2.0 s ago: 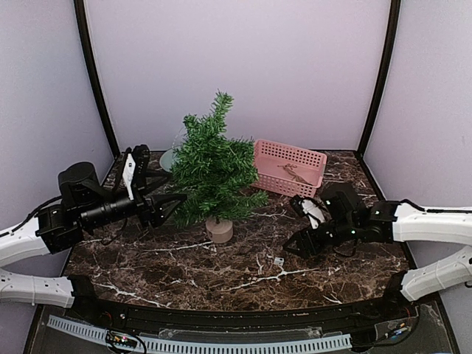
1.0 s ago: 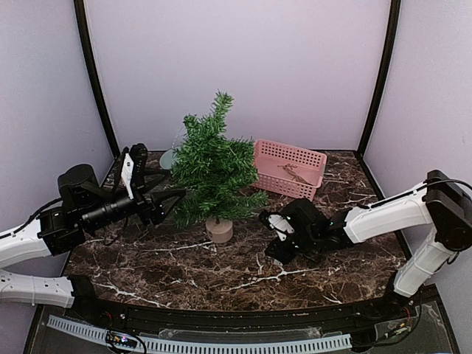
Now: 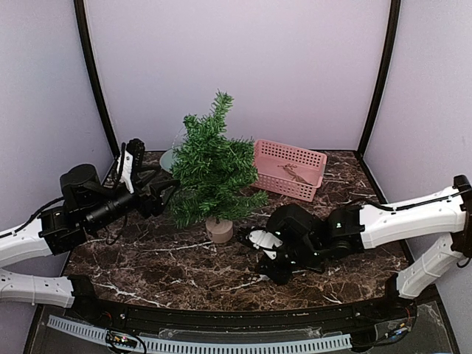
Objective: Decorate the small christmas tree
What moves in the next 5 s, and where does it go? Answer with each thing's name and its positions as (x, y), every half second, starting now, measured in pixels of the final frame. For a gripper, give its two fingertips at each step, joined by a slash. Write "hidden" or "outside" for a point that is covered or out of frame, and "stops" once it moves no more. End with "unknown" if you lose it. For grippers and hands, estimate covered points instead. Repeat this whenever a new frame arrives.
wire string lights with white battery box: (265, 276) (257, 281) (251, 268) (284, 228) (321, 191) (306, 176) (264, 229) (258, 217) (252, 214) (248, 216) (247, 218)
robot's left gripper: (161, 168)/(179, 182) (175, 178)/(186, 201) (206, 205)/(211, 235) (237, 212)/(242, 241) (218, 184)/(231, 212) (221, 187)/(233, 214) (227, 191)/(236, 226) (262, 220)/(265, 256) (289, 223)/(292, 259) (297, 227)/(299, 243) (300, 231)/(300, 236)
robot's right gripper: (256, 271)/(256, 270) (258, 271)/(258, 270) (236, 262)/(236, 260) (255, 231)/(255, 230) (349, 158)/(349, 157) (291, 168)/(291, 167) (254, 218)/(254, 216) (247, 205)/(247, 204) (241, 200)/(241, 198) (236, 202)/(237, 201) (235, 202)/(235, 201)

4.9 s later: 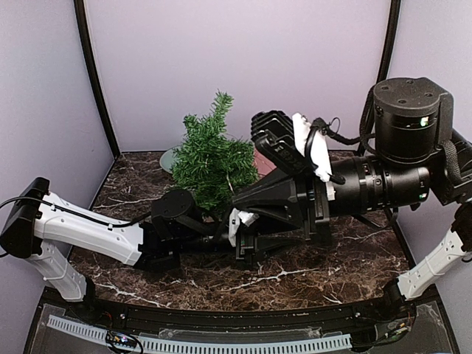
wire string lights with white battery box: (247, 218) (247, 219) (247, 220) (249, 209) (247, 185) (237, 155) (228, 113) (235, 88) (230, 87) (222, 91) (221, 97)
robot's left gripper: (299, 227)/(300, 240) (299, 226)/(301, 242) (305, 232)/(305, 240) (289, 238)/(289, 239) (215, 212)/(215, 213) (180, 198)/(181, 199) (171, 185)/(171, 186) (161, 172)/(162, 172) (160, 165)/(160, 165) (161, 159)/(161, 159) (158, 162)/(158, 163)
robot's right gripper: (235, 202)/(235, 200) (236, 203)/(236, 202) (236, 203)/(236, 202) (240, 199)/(240, 198) (243, 165)/(243, 164) (227, 145)/(227, 144) (217, 94)/(218, 93) (230, 71)/(231, 70) (221, 79)/(221, 78) (213, 78)/(214, 78) (216, 86)/(216, 86)

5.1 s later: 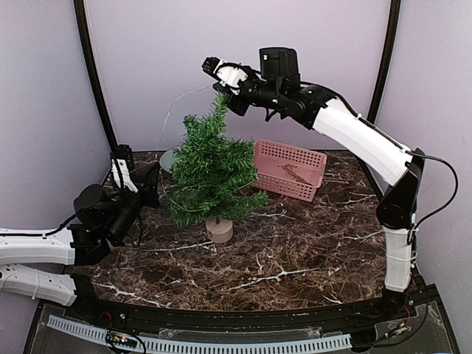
wire string lights with white battery box: (221, 98) (227, 119) (237, 135) (239, 129) (241, 123) (244, 121) (248, 127) (260, 143) (263, 158) (263, 172) (263, 186)
robot's left gripper: (157, 164)/(158, 164) (160, 164)/(161, 164) (166, 165)/(166, 165) (169, 167)/(169, 167) (165, 154)/(165, 154) (165, 150)/(165, 150) (170, 149)/(171, 149) (173, 151)/(175, 151) (165, 149)/(175, 149) stops
robot's right gripper: (216, 88)/(216, 88) (222, 113)/(222, 113) (235, 129)/(235, 128) (236, 130)/(236, 129) (237, 116)/(237, 116) (244, 107)/(244, 107) (243, 118)/(244, 117) (259, 141)/(259, 141) (262, 149)/(262, 148) (271, 149)/(271, 149) (260, 176)/(261, 176)

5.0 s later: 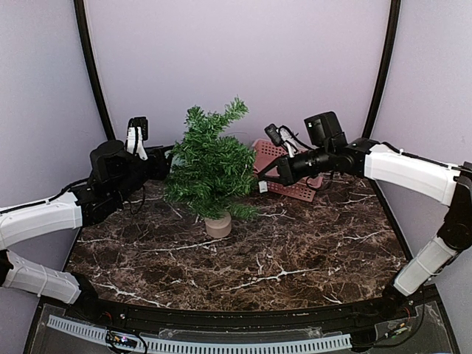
robot's left gripper: (162, 148)/(173, 148) (163, 149)/(173, 149) (160, 151)/(173, 151) (149, 154)/(167, 152) (138, 155)/(155, 150) (144, 160)/(161, 155) stops
robot's right gripper: (260, 176)/(260, 176) (256, 182)/(256, 182) (253, 186)/(258, 185) (258, 179)/(268, 176) (295, 149)/(307, 150) (288, 154)/(300, 154) (287, 163)/(296, 161) (289, 163)/(295, 161) (289, 167)/(295, 165) (291, 167)/(292, 167) (295, 160)/(295, 160)

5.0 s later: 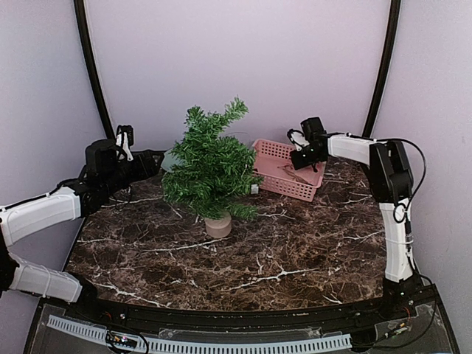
pink plastic basket: (288, 170) (288, 170) (287, 173) (288, 184) (301, 206) (307, 215) stops
gold berry sprig: (288, 167) (288, 167) (288, 167) hidden (301, 207) (301, 207) (302, 208) (302, 207) (301, 206) (301, 206) (302, 203)
robot's right gripper: (294, 163)/(295, 163) (288, 153)/(297, 152) (268, 160)/(279, 158) (281, 191)/(292, 187) (311, 230)/(325, 224) (318, 207)/(333, 202) (309, 203)/(318, 200) (304, 210)/(317, 205) (303, 209)/(309, 207) (303, 204)/(308, 202) (302, 213)/(306, 212)

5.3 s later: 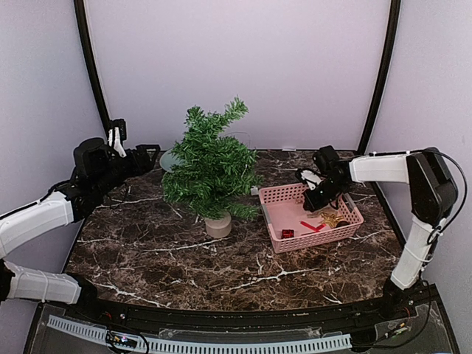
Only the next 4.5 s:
gold berry sprig: (303, 201) (295, 190) (273, 212) (259, 230) (259, 230) (253, 214) (244, 178) (246, 173) (247, 175) (248, 159)
robot's left gripper: (143, 151)/(159, 148) (151, 146)/(164, 148) (212, 182)/(217, 201) (239, 218)/(238, 236) (241, 228)/(240, 232) (235, 218)/(235, 219) (237, 188)/(238, 189) (240, 186)/(241, 187) (241, 187)/(242, 188) (228, 174)/(241, 194)
robot's right gripper: (305, 208)/(305, 207) (300, 190)/(301, 190) (278, 218)/(279, 218) (265, 240)/(266, 240) (263, 242)/(264, 241) (261, 228)/(267, 214) (262, 164)/(267, 151) (253, 164)/(257, 155) (249, 164)/(250, 161) (250, 155)/(250, 154)

